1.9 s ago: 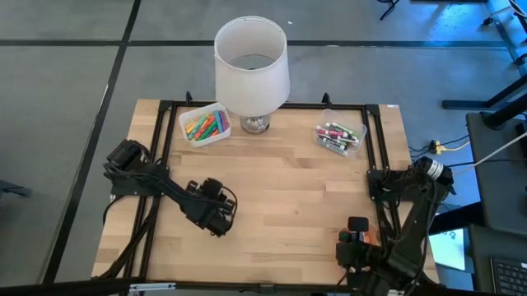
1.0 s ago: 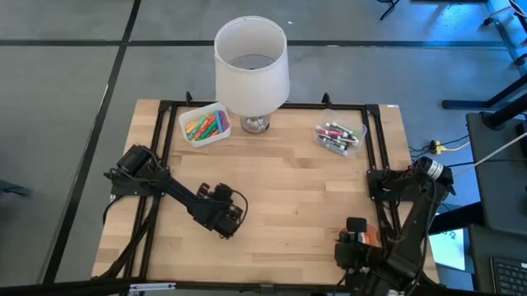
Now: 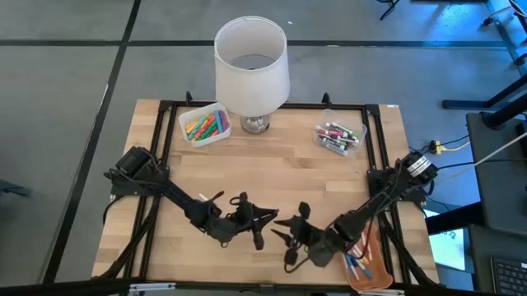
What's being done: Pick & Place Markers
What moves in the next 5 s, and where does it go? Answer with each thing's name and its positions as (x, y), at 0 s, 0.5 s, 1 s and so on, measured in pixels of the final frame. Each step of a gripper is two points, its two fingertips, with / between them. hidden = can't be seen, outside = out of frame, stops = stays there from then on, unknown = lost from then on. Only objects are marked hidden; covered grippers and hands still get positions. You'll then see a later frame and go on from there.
white marker with purple cap: (207, 201) (207, 201) (207, 201) (207, 201) (207, 201) (207, 201) hidden hidden hidden hidden (273, 215)
robot's left gripper: (276, 211)/(277, 214) (276, 212)/(277, 214) (275, 212)/(277, 216) (271, 221)/(273, 230) (261, 220)/(264, 228) (238, 215)/(240, 225) (209, 200)/(209, 209) (206, 197)/(205, 204) (209, 201)/(209, 203) (262, 205)/(262, 207) (275, 215)/(275, 217)
robot's right gripper: (272, 231)/(275, 223) (265, 221)/(267, 214) (269, 218)/(269, 216) (302, 236)/(302, 234) (357, 252)/(358, 248) (359, 252)/(362, 242) (356, 251)/(359, 241) (357, 252)/(359, 242) (337, 246)/(340, 236) (292, 227)/(297, 217) (279, 220)/(284, 211)

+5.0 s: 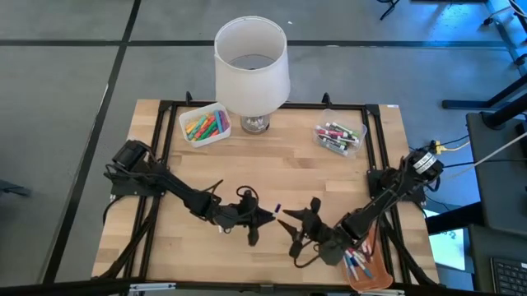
white marker with purple cap: (273, 215) (285, 224) (296, 233) hidden hidden hidden hidden hidden hidden (363, 239) (363, 239)
white marker with purple cap: (218, 222) (218, 222) (218, 222) hidden hidden hidden hidden hidden hidden hidden (278, 207)
robot's left gripper: (275, 215)/(275, 217) (276, 224)/(276, 226) (270, 226)/(270, 233) (254, 234)/(256, 241) (251, 234)/(252, 238) (212, 221)/(214, 223) (221, 212)/(219, 218) (219, 213)/(215, 220) (227, 211)/(227, 213) (273, 206)/(274, 209) (277, 206)/(278, 208)
robot's right gripper: (279, 220)/(284, 211) (273, 219)/(275, 212) (290, 231)/(291, 228) (357, 247)/(358, 244) (360, 247)/(366, 234) (352, 251)/(357, 235) (352, 251)/(356, 235) (353, 251)/(357, 235) (320, 240)/(324, 225) (279, 229)/(282, 213) (275, 210)/(281, 196)

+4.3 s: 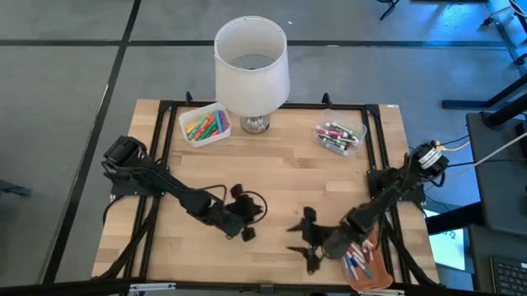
white marker with purple cap: hidden (278, 207) (278, 208) (290, 216) (320, 238) hidden hidden hidden hidden hidden (363, 243)
robot's left gripper: (259, 209)/(260, 211) (275, 204)/(276, 206) (279, 209)/(280, 212) (276, 208)/(278, 214) (277, 207)/(279, 213) (276, 206)/(278, 212) (274, 205)/(276, 211) (274, 204)/(275, 210) (273, 204)/(275, 210) (285, 203)/(286, 207) (281, 179)/(281, 181)
robot's right gripper: (289, 250)/(289, 234) (277, 215)/(282, 200) (276, 208)/(278, 201) (286, 216)/(287, 213) (323, 241)/(323, 238) (331, 240)/(331, 237) (347, 257)/(347, 255) (359, 261)/(359, 258) (356, 259)/(357, 250) (314, 217)/(314, 211) (280, 188)/(280, 188)

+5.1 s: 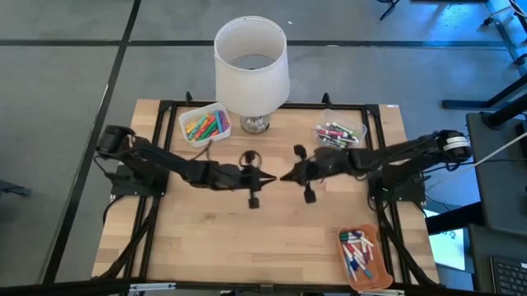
robot's left gripper: (277, 178)/(278, 179) (248, 159)/(248, 159) (229, 161)/(229, 161) (219, 160)/(219, 160) (216, 161)/(216, 161) (216, 161)/(216, 161) (216, 162)/(216, 162) (216, 160)/(217, 160) (217, 164)/(217, 164) (216, 164)/(216, 164) (209, 162)/(209, 162)
robot's right gripper: (280, 181)/(280, 181) (299, 174)/(299, 173) (321, 168)/(321, 168) (323, 170)/(323, 170) (330, 170)/(330, 170) (335, 169)/(335, 168) (333, 171)/(333, 171) (329, 168)/(329, 167) (328, 169)/(328, 168) (328, 165)/(328, 163) (327, 166)/(328, 164)

